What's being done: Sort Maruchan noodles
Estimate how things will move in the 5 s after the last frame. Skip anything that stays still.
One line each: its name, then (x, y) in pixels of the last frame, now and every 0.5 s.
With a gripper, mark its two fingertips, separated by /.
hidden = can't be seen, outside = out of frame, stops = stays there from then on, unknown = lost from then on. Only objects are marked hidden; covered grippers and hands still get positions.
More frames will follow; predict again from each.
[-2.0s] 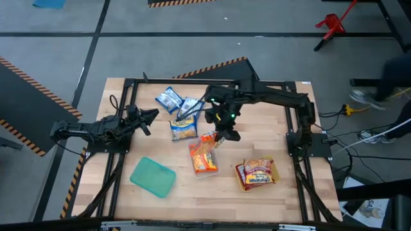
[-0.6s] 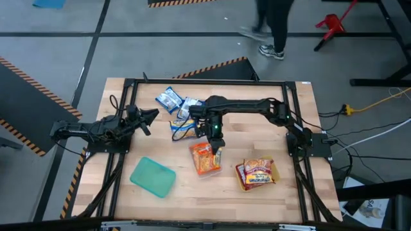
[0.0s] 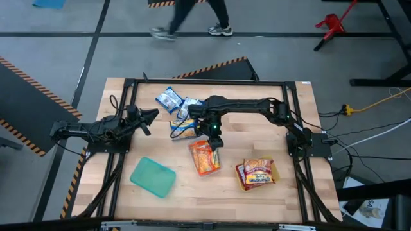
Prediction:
robot's left gripper: (158, 110)/(159, 111) (158, 109)/(159, 111) (158, 109)/(159, 111) (158, 109)/(158, 110) (156, 106)/(157, 107) (151, 101)/(152, 103) (150, 100)/(150, 101) (151, 101)/(151, 102) (153, 103)/(153, 104) (155, 105)/(156, 106) (156, 106)/(156, 107)
robot's right gripper: (213, 152)/(212, 147) (202, 140)/(201, 132) (188, 134)/(186, 125) (174, 128)/(172, 113) (177, 125)/(177, 110) (177, 123)/(178, 109) (175, 126)/(177, 113) (179, 126)/(179, 121) (178, 120)/(178, 120) (172, 121)/(172, 121) (192, 126)/(188, 116)

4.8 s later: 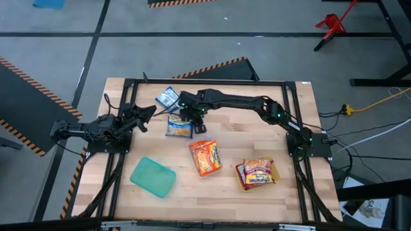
blue and yellow noodle packet: (180, 127) (181, 127) (179, 127) (177, 127) (179, 132) (178, 134) (175, 133) (174, 133) (171, 131) (169, 132) (169, 137)
robot's right gripper: (191, 125)/(189, 120) (191, 128)/(187, 117) (191, 125)/(190, 122) (189, 122)/(189, 122) (180, 126)/(180, 126) (181, 134)/(180, 130) (187, 133)/(187, 121) (186, 137)/(185, 126) (185, 133)/(184, 132) (182, 130)/(182, 130) (181, 139)/(181, 139)

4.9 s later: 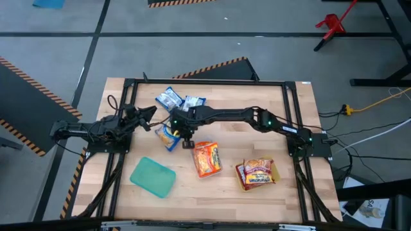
robot's left gripper: (156, 106)/(157, 107) (155, 105)/(156, 106) (156, 106)/(157, 107) (151, 102)/(152, 103) stops
robot's right gripper: (181, 137)/(181, 137) (181, 139)/(181, 139) (178, 134)/(178, 134) (174, 137)/(174, 137) (172, 151)/(170, 142) (185, 149)/(183, 137) (182, 148)/(180, 136) (176, 148)/(174, 136) (176, 139)/(176, 136) (175, 137)/(175, 137) (169, 144)/(169, 144)

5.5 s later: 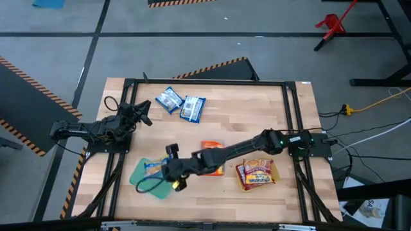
blue and yellow noodle packet: (159, 168) (160, 173) (160, 175) (161, 175) (161, 176) (161, 176) (161, 176) (160, 177) (158, 178) stops
robot's left gripper: (149, 101)/(151, 102) (149, 101)/(151, 102) (149, 101)/(151, 102) (149, 101)/(151, 102) (149, 101)/(151, 102) (155, 106)/(156, 107) (159, 114)/(159, 114) (159, 114)/(159, 114) (161, 119)/(161, 119) (159, 134)/(159, 134) (148, 148)/(148, 148)
robot's right gripper: (162, 165)/(162, 165) (160, 173)/(160, 173) (162, 179)/(160, 172) (179, 172)/(175, 164) (178, 181)/(175, 173) (160, 180)/(156, 172) (187, 162)/(184, 154) (176, 174)/(172, 166) (174, 173)/(169, 166) (172, 172)/(167, 165) (170, 172)/(165, 165)

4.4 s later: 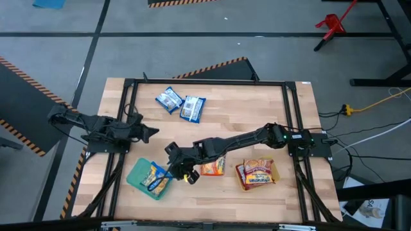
blue and yellow noodle packet: (157, 179) (156, 179) (156, 179) (159, 181) (163, 184) (163, 184) (163, 184) (164, 184) (165, 182) (170, 179) (173, 175)
green plastic container: (149, 179) (149, 179) (149, 179) (153, 181) (157, 184) (157, 184) (157, 184) (159, 184) (160, 182) (165, 177) (170, 173)
robot's left gripper: (160, 131)/(160, 131) (150, 146)/(150, 146) (137, 157)/(137, 157) (137, 173)/(137, 173) (149, 163)/(149, 163) (156, 148)/(156, 148) (139, 169)/(139, 169) (137, 202)/(137, 202) (146, 194)/(146, 194) (152, 184)/(152, 184) (156, 180)/(156, 180)
robot's right gripper: (174, 171)/(169, 164) (170, 172)/(165, 165) (171, 175)/(166, 168) (169, 179)/(164, 171) (170, 183)/(165, 175) (173, 181)/(168, 173) (173, 181)/(168, 173) (173, 179)/(168, 172) (174, 179)/(169, 172) (179, 178)/(173, 171) (182, 178)/(176, 172)

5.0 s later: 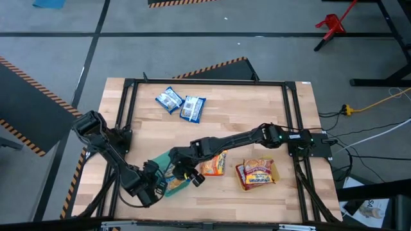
blue and yellow noodle packet: (173, 175) (172, 173) (172, 171) (170, 169) (168, 166) stops
green plastic container: (170, 173) (169, 172) (168, 170) (167, 168) (167, 166) (167, 165) stops
robot's left gripper: (156, 180)/(156, 180) (157, 179)/(157, 179) (158, 178)/(158, 178) (158, 178)/(158, 178) (160, 178)/(160, 178) (157, 174)/(157, 174) (160, 156)/(161, 156) (160, 148)/(162, 150) stops
robot's right gripper: (182, 178)/(176, 172) (177, 164)/(173, 158) (180, 169)/(175, 163) (181, 171)/(175, 165) (175, 166)/(171, 160) (179, 141)/(175, 134) (197, 102)/(194, 95) (200, 112)/(194, 99) (190, 129)/(185, 117) (190, 121)/(186, 108) (192, 122)/(188, 110)

